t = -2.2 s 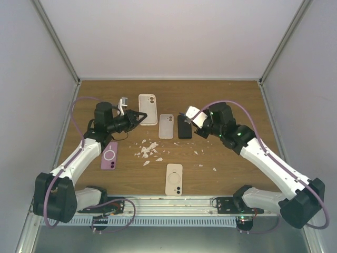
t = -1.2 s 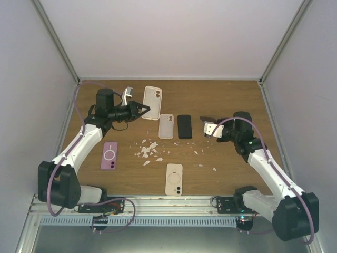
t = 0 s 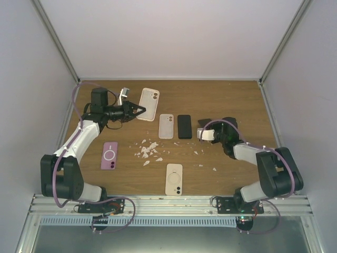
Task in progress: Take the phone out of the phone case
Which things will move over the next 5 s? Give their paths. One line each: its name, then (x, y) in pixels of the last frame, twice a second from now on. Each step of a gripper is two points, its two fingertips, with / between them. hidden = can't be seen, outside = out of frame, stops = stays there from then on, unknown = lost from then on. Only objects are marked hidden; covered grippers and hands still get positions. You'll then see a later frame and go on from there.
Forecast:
plain cream phone case: (148, 104) (148, 104) (147, 104) (147, 104) (147, 105) (147, 105) (145, 107) (142, 115) (142, 122) (145, 124) (147, 125)
black phone: (207, 129) (206, 129) (205, 128) (203, 127) stops
robot's left gripper: (144, 110)/(145, 110) (144, 110)/(145, 110) (144, 110)/(144, 110) (144, 111)/(144, 110) (144, 111)/(144, 110) (143, 111)/(144, 110) (141, 113)/(142, 112) (138, 119)/(139, 119) (139, 128)/(140, 127) (143, 130)/(144, 129) (144, 130)/(145, 130)
robot's right gripper: (207, 126)/(207, 124) (206, 125)/(206, 122) (205, 134)/(204, 124) (204, 136)/(202, 122) (202, 138)/(200, 123) (201, 138)/(200, 123) (200, 132)/(202, 114) (201, 125)/(209, 106) (204, 123)/(216, 105) (203, 115)/(216, 97) (201, 117)/(214, 98)

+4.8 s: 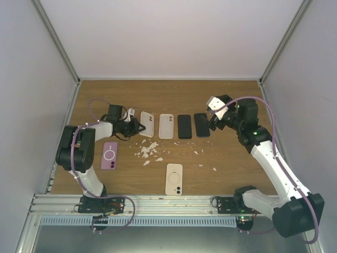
robot's left gripper: (144, 129)/(145, 128) (140, 132)/(146, 128) (134, 129)/(147, 123) (143, 122)/(156, 127) (176, 151)/(178, 171) (191, 173)/(186, 194) (186, 168)/(181, 188) (184, 166)/(178, 187) (193, 168)/(188, 188) (181, 168)/(175, 188) (159, 154)/(157, 174)

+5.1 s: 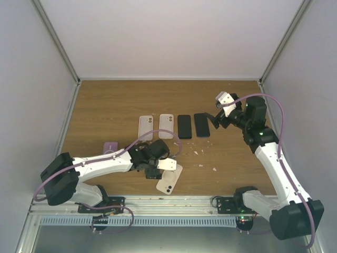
phone in cream case with ring: (170, 178) (170, 178) (167, 176) (163, 169) (162, 167) (162, 167) (163, 166) (167, 165) (170, 159) (169, 156) (171, 155)
robot's left gripper: (161, 153)/(160, 174) (184, 165)/(179, 186) (180, 168)/(176, 189) (162, 159)/(160, 180) (153, 157)/(154, 176) (155, 160)/(156, 176) (156, 157)/(158, 172) (159, 157)/(162, 171) (162, 155)/(166, 166) (162, 154)/(167, 161) (164, 154)/(169, 159)
robot's right gripper: (205, 113)/(220, 96) (207, 112)/(222, 96) (207, 111)/(223, 95) (207, 111)/(222, 95) (206, 111)/(221, 95) (205, 111)/(221, 95) (201, 123)/(213, 108) (199, 140)/(208, 120) (190, 157)/(192, 136) (182, 169)/(178, 149) (177, 160)/(173, 147)

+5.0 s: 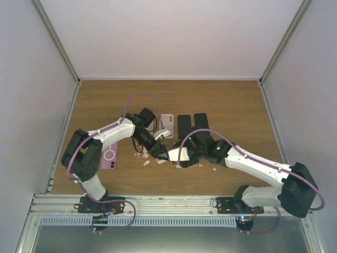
phone in cream case with ring: (171, 155) (172, 154) (171, 148) (172, 127) (173, 107) (173, 104) (173, 105) (172, 109) (170, 111) (168, 113) (166, 116)
robot's left gripper: (164, 153)/(169, 159) (165, 153)/(169, 157) (161, 142)/(167, 148) (145, 109)/(151, 119) (150, 111)/(152, 124) (157, 108)/(157, 121) (166, 109)/(165, 116) (166, 110)/(166, 112) (163, 115)/(163, 115) (159, 117)/(159, 117) (157, 121)/(157, 120)
robot's right gripper: (177, 161)/(173, 147) (175, 154)/(174, 151) (176, 153)/(175, 150) (175, 128)/(175, 126) (179, 105)/(180, 103) (178, 106)/(178, 105) (178, 107)/(178, 106) (177, 111)/(177, 111) (176, 113)/(176, 113) (177, 117)/(179, 114) (180, 126)/(181, 120)

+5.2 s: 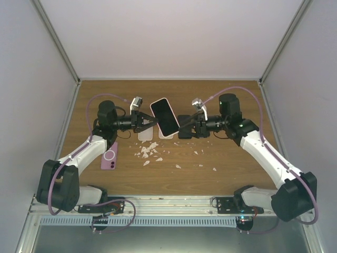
phone in cream case with ring: (165, 118) (165, 118) (165, 118) (167, 118) (171, 118) (174, 120) (177, 124) (178, 125) (186, 117) (186, 114) (188, 114)
robot's left gripper: (157, 121)/(157, 121) (158, 122)/(157, 121) (157, 122)/(157, 121) (159, 123)/(159, 122) (164, 119)/(165, 119) (166, 122)/(166, 122) (169, 126)/(169, 126) (170, 126)/(170, 129) (170, 127)/(171, 132) (173, 130)/(174, 134) (173, 129)/(175, 132)
robot's right gripper: (179, 130)/(181, 125) (180, 130)/(180, 128) (180, 130)/(180, 128) (180, 131)/(180, 126) (180, 128)/(181, 125) (180, 127)/(181, 123) (180, 126)/(180, 123) (179, 123)/(179, 122) (186, 115)/(186, 114) (187, 111)/(187, 111) (188, 112)/(188, 112)

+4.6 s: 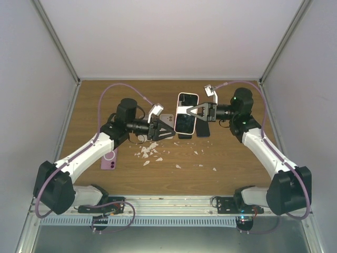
phone in cream case with ring: (186, 113) (188, 114) (190, 113) (191, 113) (190, 114) (188, 115) (184, 116) (180, 119) (176, 116) (168, 110) (161, 111)
robot's left gripper: (173, 130)/(175, 134) (173, 129)/(175, 131) (174, 128)/(176, 131) (174, 127)/(176, 130) (175, 125)/(177, 128) (176, 123)/(178, 125) (175, 120)/(175, 122) (176, 124)/(176, 126) (170, 119)/(170, 119) (163, 115)/(164, 114) (158, 117)/(159, 116)
robot's right gripper: (187, 111)/(187, 111) (188, 111)/(188, 111) (191, 111)/(190, 111) (192, 111)/(191, 111) (192, 111)/(192, 111) (189, 113)/(188, 113) (183, 115)/(182, 115) (180, 118)/(179, 118) (178, 117)/(178, 115) (180, 104)/(187, 93) (165, 117)/(173, 101)

